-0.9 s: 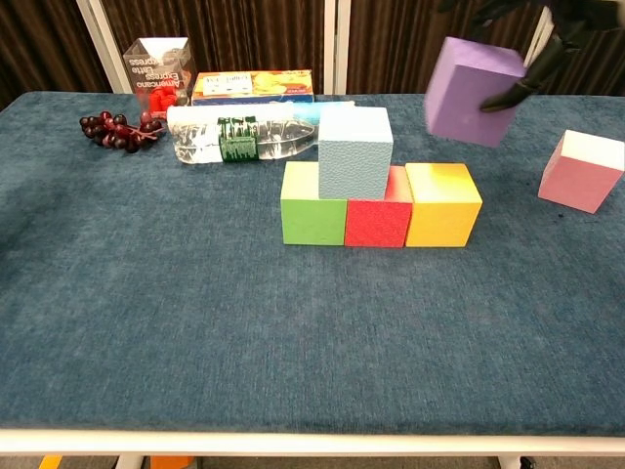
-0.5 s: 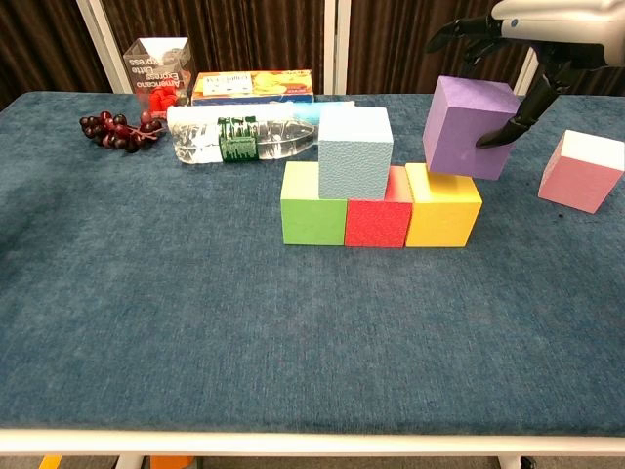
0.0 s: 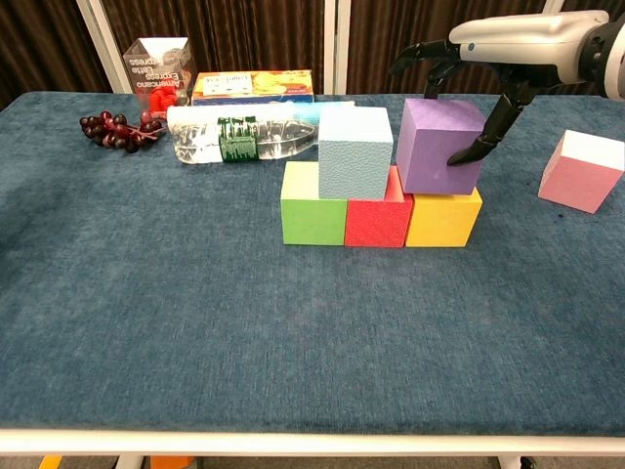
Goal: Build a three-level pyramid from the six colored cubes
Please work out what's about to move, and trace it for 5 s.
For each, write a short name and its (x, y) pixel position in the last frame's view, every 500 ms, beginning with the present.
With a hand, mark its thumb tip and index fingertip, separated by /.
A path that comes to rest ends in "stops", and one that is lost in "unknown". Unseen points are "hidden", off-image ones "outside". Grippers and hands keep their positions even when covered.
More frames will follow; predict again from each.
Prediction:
purple cube: (439, 146) (432, 149) (427, 151) stops
white and black robot hand: (448, 163)/(429, 109) (437, 167)/(418, 115) (431, 169)/(412, 117) (429, 171)/(411, 118) (427, 174)/(409, 119) (436, 169)/(410, 87) (520, 130)/(485, 39) outside (623, 171)/(600, 97) (604, 181)/(589, 128) (577, 174)/(578, 133)

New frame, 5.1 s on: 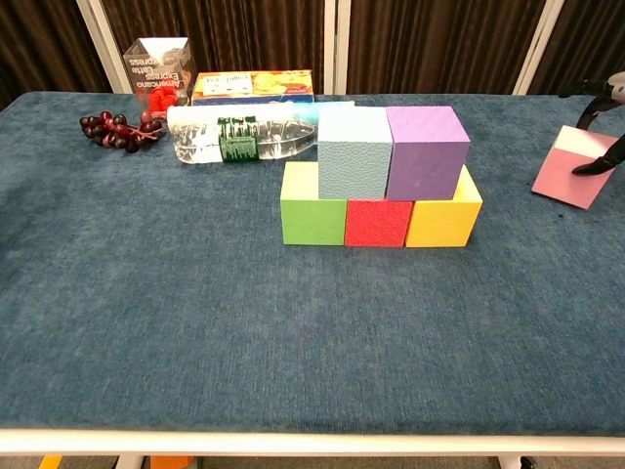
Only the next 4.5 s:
pink cube: (576, 167) (569, 94) (506, 44) (412, 77) (411, 70) (410, 79) (404, 85) stops
white and black robot hand: (572, 172)/(576, 134) (577, 102)/(566, 48) (523, 42)/(498, 0) (422, 81)/(389, 35) (418, 77)/(388, 27) (412, 87)/(389, 36) (406, 94)/(387, 43) (404, 98)/(383, 38) (413, 98)/(389, 18) (428, 89)/(405, 0)

